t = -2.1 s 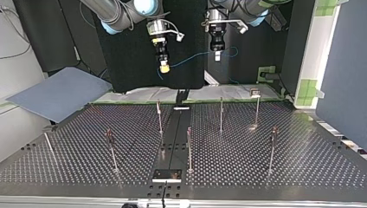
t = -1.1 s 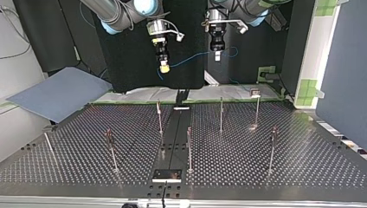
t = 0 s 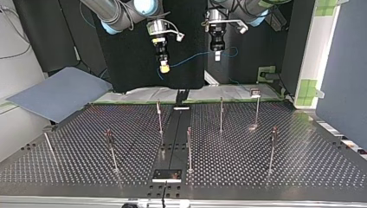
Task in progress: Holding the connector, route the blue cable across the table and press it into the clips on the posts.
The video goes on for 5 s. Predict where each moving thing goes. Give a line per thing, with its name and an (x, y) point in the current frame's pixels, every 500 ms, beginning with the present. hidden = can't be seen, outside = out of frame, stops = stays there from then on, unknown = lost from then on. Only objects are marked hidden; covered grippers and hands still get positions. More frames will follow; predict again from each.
blue cable: (210, 56) (210, 56) (210, 56) (210, 56) (210, 55) (213, 54) (215, 55) (221, 60) (227, 66) (234, 72) (241, 79)
robot's left gripper: (217, 58) (217, 58) (217, 58) (217, 56) (218, 56) (226, 59) (226, 59) (236, 62) (249, 69) (260, 73) (268, 79)
robot's right gripper: (165, 69) (165, 69) (165, 69) (165, 69) (165, 69) (166, 60) (168, 61) (176, 73) (180, 88) (192, 95) (200, 105)

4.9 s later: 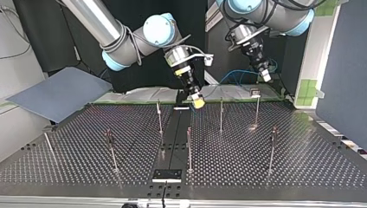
blue cable: (239, 77) (247, 88) (254, 99) (258, 106) (262, 113) (266, 120) (267, 125) (267, 128) (267, 127) (264, 125) (262, 123)
robot's left gripper: (266, 78) (278, 92) (292, 108) (292, 122) (297, 131) (300, 136) (300, 143) (297, 150) (300, 147) (299, 139) (293, 123)
robot's right gripper: (198, 102) (205, 112) (211, 116) (214, 124) (215, 127) (216, 135) (215, 138) (213, 138) (213, 138) (210, 137) (206, 135)

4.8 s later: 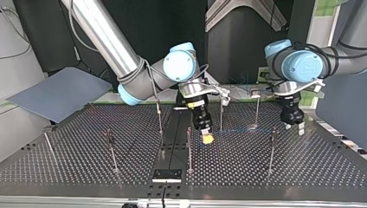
blue cable: (262, 124) (261, 123) (260, 123) (259, 123) (259, 124) (259, 125) (259, 126) (258, 124) (256, 120) (254, 117) (251, 106)
robot's left gripper: (294, 128) (290, 116) (290, 115) (270, 115) (261, 125) (256, 136) (249, 138) (251, 138) (251, 136) (260, 125) (244, 100)
robot's right gripper: (207, 136) (207, 134) (206, 134) (207, 136) (207, 136) (206, 136) (207, 136) (207, 136) (207, 135) (205, 126) (203, 120)

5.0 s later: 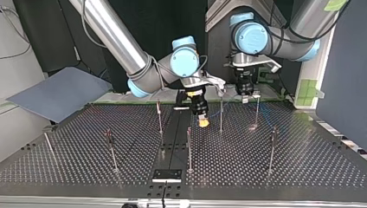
blue cable: (251, 106) (249, 101) (248, 99) (247, 100) (247, 102) (248, 105) (247, 108) (244, 111) (242, 112) stops
robot's left gripper: (244, 100) (237, 90) (234, 92) (232, 95) (235, 103) (241, 108) (243, 114) (238, 118) (237, 118) (237, 121) (239, 116)
robot's right gripper: (203, 120) (201, 108) (198, 95) (194, 102) (190, 101) (186, 105) (184, 107) (180, 111) (175, 114) stops

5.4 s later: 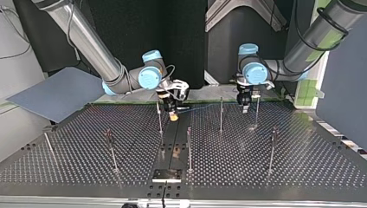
blue cable: (240, 110) (239, 109) (238, 109) (238, 109) (238, 109) (238, 109) (237, 110) (235, 111) (232, 112) stops
robot's left gripper: (243, 107) (236, 99) (228, 91) (217, 93) (212, 99) (208, 99) (207, 109) (204, 110) (209, 107) (207, 105) (206, 103)

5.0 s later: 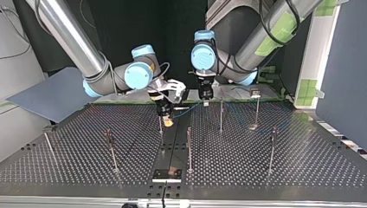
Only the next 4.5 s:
blue cable: (232, 111) (229, 112) (226, 114) (223, 118) (220, 123) (220, 127) (217, 132) (214, 136) stops
robot's left gripper: (206, 103) (203, 108) (206, 112) (207, 123) (203, 130) (207, 141) (208, 149) (211, 153) (214, 152) (218, 144)
robot's right gripper: (169, 119) (163, 115) (159, 121) (155, 125) (151, 129) (150, 133) (147, 135) (138, 139) (135, 140) (134, 140)

